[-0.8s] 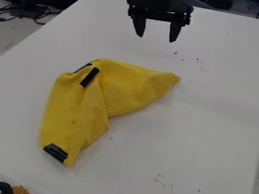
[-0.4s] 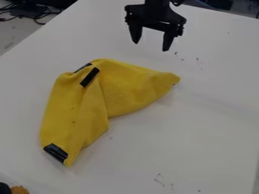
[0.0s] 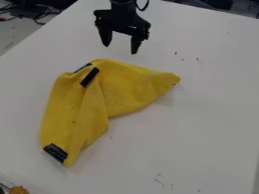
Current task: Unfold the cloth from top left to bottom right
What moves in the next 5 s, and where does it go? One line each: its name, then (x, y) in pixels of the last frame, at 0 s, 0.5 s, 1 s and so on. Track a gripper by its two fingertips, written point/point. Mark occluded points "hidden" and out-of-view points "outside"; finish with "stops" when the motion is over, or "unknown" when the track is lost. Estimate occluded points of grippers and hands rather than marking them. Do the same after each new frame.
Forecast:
yellow cloth with black tape: (100, 103) (100, 103) (100, 103) (100, 103) (102, 99) (105, 99) (107, 103) (109, 108) (111, 109) (111, 112) (115, 118)
black robot gripper: (107, 46)/(133, 54) (82, 70)/(108, 76) (82, 75)/(101, 80) (90, 77)/(96, 79) (95, 70)/(99, 71) (103, 64)/(106, 64) (116, 73)/(120, 74) (138, 95)/(143, 95) (147, 105)/(152, 106) (152, 117)/(157, 118) (145, 123)/(163, 126)

